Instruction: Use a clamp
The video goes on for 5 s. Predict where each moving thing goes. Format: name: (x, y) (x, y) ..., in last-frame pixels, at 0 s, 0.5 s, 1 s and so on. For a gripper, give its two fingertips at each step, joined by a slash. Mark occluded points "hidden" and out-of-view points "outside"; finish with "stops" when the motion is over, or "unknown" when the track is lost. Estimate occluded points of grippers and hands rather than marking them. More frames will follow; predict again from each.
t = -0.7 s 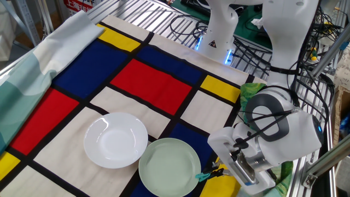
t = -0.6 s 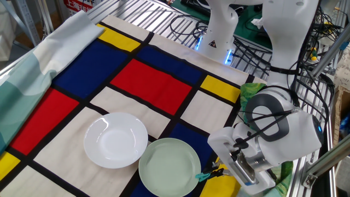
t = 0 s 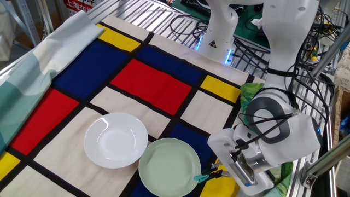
gripper: (204, 175)/(205, 177) (201, 176)/(202, 178) (201, 176)/(202, 178) (201, 176)/(202, 178) (201, 176)/(202, 178) (199, 172)/(205, 181) (196, 164)/(213, 185) (199, 162)/(219, 182) (204, 156)/(226, 174) stops

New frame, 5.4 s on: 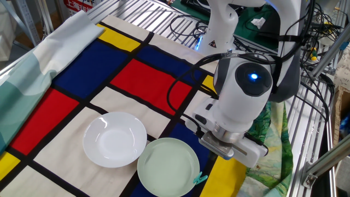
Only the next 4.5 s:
gripper: (206, 156)/(222, 167) (204, 154)/(204, 154) (188, 147)/(188, 147) (180, 144)/(180, 144) (180, 144)/(180, 144) (180, 144)/(180, 144) (177, 141)/(177, 141) (166, 131)/(166, 131) (151, 121)/(151, 121) (149, 118)/(149, 118)

